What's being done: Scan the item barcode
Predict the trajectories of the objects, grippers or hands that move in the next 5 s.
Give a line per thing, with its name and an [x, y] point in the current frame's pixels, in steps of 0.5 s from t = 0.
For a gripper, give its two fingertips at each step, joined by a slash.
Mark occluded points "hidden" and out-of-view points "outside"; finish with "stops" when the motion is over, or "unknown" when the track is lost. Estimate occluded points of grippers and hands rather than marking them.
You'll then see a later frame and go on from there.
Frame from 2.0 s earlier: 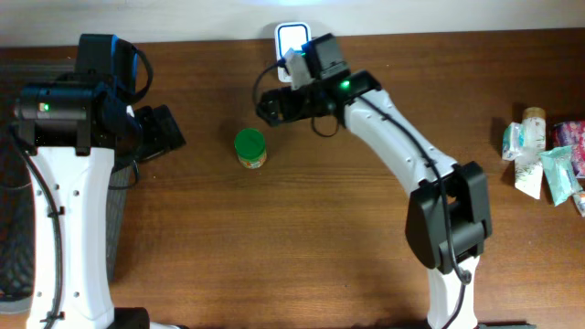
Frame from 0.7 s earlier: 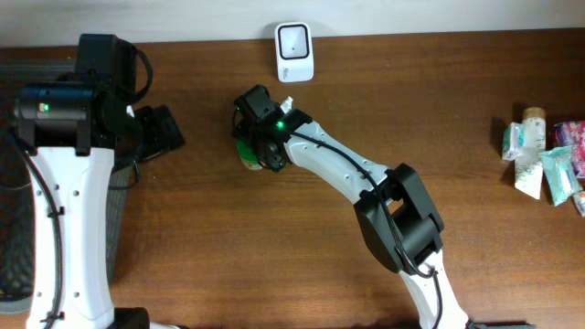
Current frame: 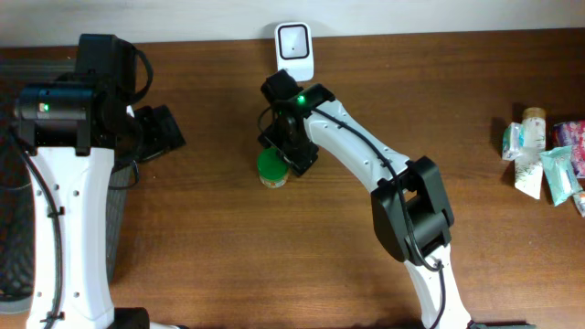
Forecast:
small jar with green lid: [272, 169] [272, 171] [277, 175] [279, 177] [279, 177] [285, 178] [294, 177] [301, 157] [314, 114] stops
robot's right gripper: [268, 149]/[291, 171] [262, 155]/[288, 173] [259, 162]/[299, 165] [261, 167]/[301, 167] [261, 171]/[297, 171] [268, 174]/[296, 179] [286, 167]/[312, 177] [292, 147]/[310, 164] [320, 98]/[323, 123] stops

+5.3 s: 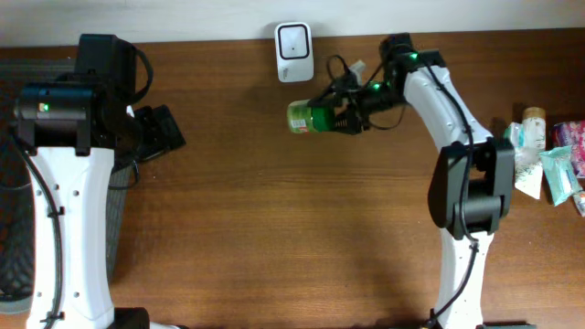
small jar with green lid: [311, 117] [295, 54] [306, 18] [327, 46] [381, 136] [381, 133] hidden hidden hidden [484, 87] [488, 112]
robot's right gripper: [311, 107]/[320, 124] [288, 42]/[311, 49] [291, 21]/[314, 29] [331, 18]/[354, 27] [372, 120]/[398, 128] [368, 118]/[403, 138] [373, 124]/[391, 137] [326, 15]/[346, 25] [287, 21]/[309, 27] [439, 29]/[462, 46] [493, 100]/[517, 123]

